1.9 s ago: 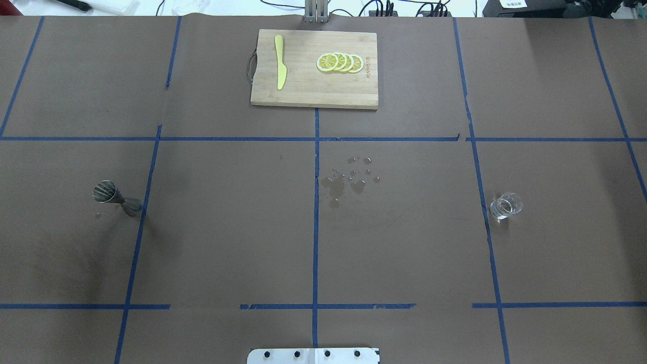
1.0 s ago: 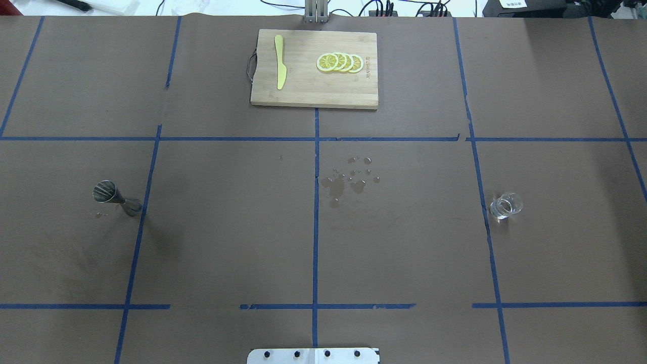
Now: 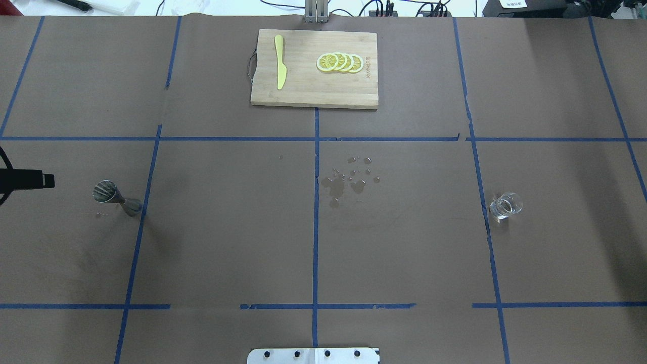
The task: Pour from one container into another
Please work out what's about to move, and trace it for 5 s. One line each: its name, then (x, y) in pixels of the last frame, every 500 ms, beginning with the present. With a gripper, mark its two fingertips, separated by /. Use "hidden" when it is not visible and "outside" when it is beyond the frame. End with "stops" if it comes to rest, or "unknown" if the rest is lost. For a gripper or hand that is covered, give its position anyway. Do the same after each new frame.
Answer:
steel jigger: (118, 199) (118, 199) (118, 199) (118, 199) (118, 199) (118, 199) (118, 199) (119, 198) (118, 187) (123, 166) (135, 159)
robot's left gripper: (6, 184)/(53, 182) (45, 223)/(90, 214) (67, 247)/(111, 235) (96, 231)/(136, 219) (100, 217)/(140, 207) (102, 209)/(141, 200) (100, 200)/(136, 192) (111, 193)/(134, 187) (119, 182)/(129, 179) (125, 163)/(135, 161) (136, 153)/(146, 151)
robot's right gripper: outside (625, 134)/outside (600, 142)/(646, 150) (595, 149)/(640, 158) (586, 160)/(631, 170) (573, 169)/(620, 179) (566, 179)/(614, 188) (566, 182)/(614, 190) (562, 185)/(611, 193) (540, 199)/(587, 206) (532, 209)/(577, 212)

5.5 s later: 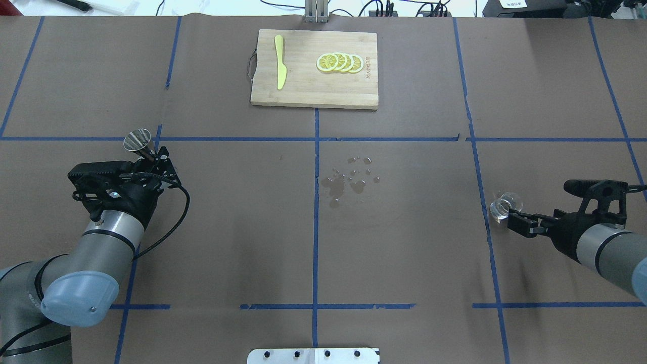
steel jigger: (149, 153) (151, 154) (152, 155) (152, 155) (152, 155) (152, 156) (152, 157) (152, 157) (152, 156) (154, 155) (178, 160)
small clear glass cup: (505, 207) (505, 207) (505, 207) (505, 207) (505, 207) (505, 207) (505, 207) (505, 207) (506, 205) (507, 198) (505, 180)
robot's left gripper: (155, 150)/(165, 149) (159, 151)/(168, 151) (159, 152)/(168, 152) (158, 153)/(168, 152) (157, 153)/(167, 153) (157, 154)/(166, 153) (156, 154)/(166, 154) (156, 154)/(166, 154) (157, 154)/(166, 154) (160, 153)/(169, 153) (184, 157)/(193, 157)
robot's right gripper: (509, 212)/(550, 213) (499, 217)/(540, 216) (500, 223)/(540, 218) (493, 225)/(530, 218) (490, 221)/(526, 214) (485, 209)/(521, 203) (480, 204)/(516, 199) (481, 201)/(515, 196) (483, 199)/(508, 196) (487, 191)/(506, 188) (483, 173)/(502, 168)

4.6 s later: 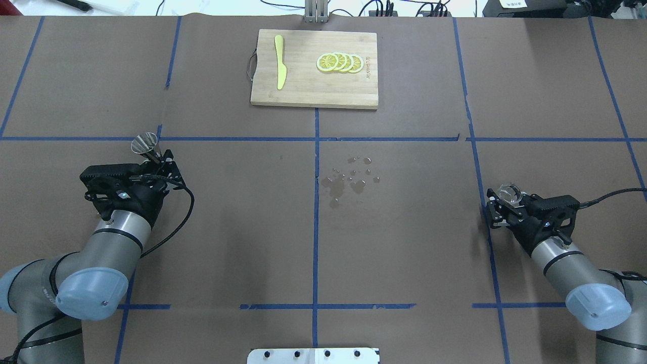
steel jigger: (155, 155) (186, 160) (250, 160) (292, 169) (315, 177) (333, 181) (345, 176) (348, 171) (351, 171) stops
small clear glass cup: (508, 197) (500, 177) (462, 151) (407, 132) (393, 130) (385, 129) (382, 131) stops
robot's left gripper: (160, 153)/(170, 152) (192, 156)/(201, 157) (254, 158)/(263, 160) (294, 170)/(303, 173) (318, 187)/(326, 191) (335, 185)/(343, 189) (345, 180)/(353, 184) (349, 175)/(357, 179) (352, 176)/(360, 181) stops
robot's right gripper: (487, 189)/(506, 186) (480, 171)/(500, 165) (440, 148)/(459, 139) (387, 134)/(406, 122) (374, 135)/(392, 119) (369, 134)/(388, 118) (367, 139)/(385, 122) (365, 142)/(383, 124) (364, 146)/(380, 127) (365, 145)/(381, 126) (369, 142)/(385, 122)

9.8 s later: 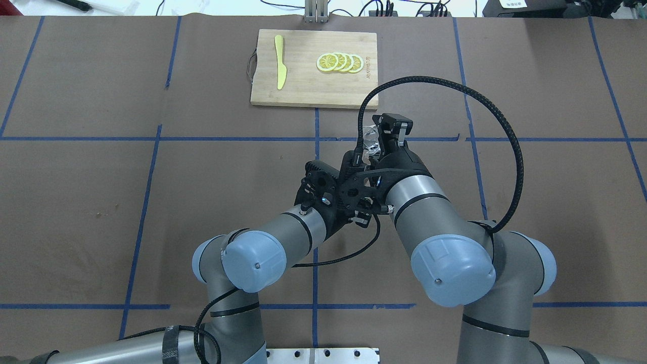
steel jigger: hidden hidden hidden hidden (357, 177) (358, 176) (354, 171) (310, 161) (244, 149) (179, 137) (134, 139)
small clear glass cup: (369, 141) (367, 143) (367, 143) (371, 141) (383, 138) (410, 133) (443, 133) (468, 137) (489, 140) (510, 144) (519, 147)
robot's left gripper: (358, 187)/(367, 192) (359, 187)/(367, 192) (359, 187)/(367, 192) (359, 186)/(367, 191) (359, 184)/(367, 189) (360, 182)/(368, 187) (360, 178)/(368, 183) (327, 164)/(335, 167) (256, 138)/(265, 139) (181, 129)/(190, 128) (129, 128)/(139, 127)
robot's right gripper: (368, 140)/(375, 116) (364, 142)/(370, 119) (362, 144)/(370, 121) (363, 142)/(375, 120) (366, 138)/(384, 118) (397, 131)/(419, 115) (416, 129)/(441, 119) (442, 129)/(465, 124) (465, 137)/(488, 135) (493, 138)/(516, 136) (496, 141)/(519, 139)

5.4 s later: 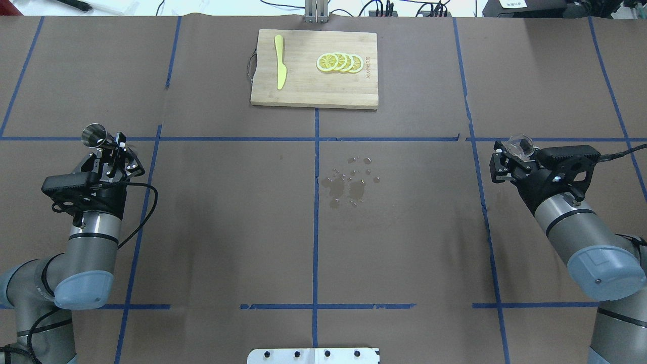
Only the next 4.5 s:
steel jigger: (109, 147) (112, 158) (114, 168) (116, 170) (118, 172) (118, 178) stops
small clear glass cup: (519, 150) (520, 152) (521, 155) (526, 159) (528, 160) (528, 160) (528, 160) (528, 160) (528, 164) (523, 174)
robot's left gripper: (112, 136)/(122, 134) (111, 146)/(121, 146) (116, 161)/(126, 160) (119, 165)/(128, 164) (120, 166)/(129, 166) (120, 167)/(131, 167) (117, 168)/(134, 168) (109, 172)/(142, 172) (100, 184)/(139, 188) (97, 198)/(135, 204)
robot's right gripper: (496, 142)/(518, 141) (495, 143)/(517, 142) (499, 149)/(521, 147) (507, 153)/(529, 151) (508, 153)/(530, 152) (508, 154)/(530, 152) (508, 154)/(530, 152) (508, 153)/(530, 152) (508, 156)/(530, 155) (504, 167)/(525, 166)

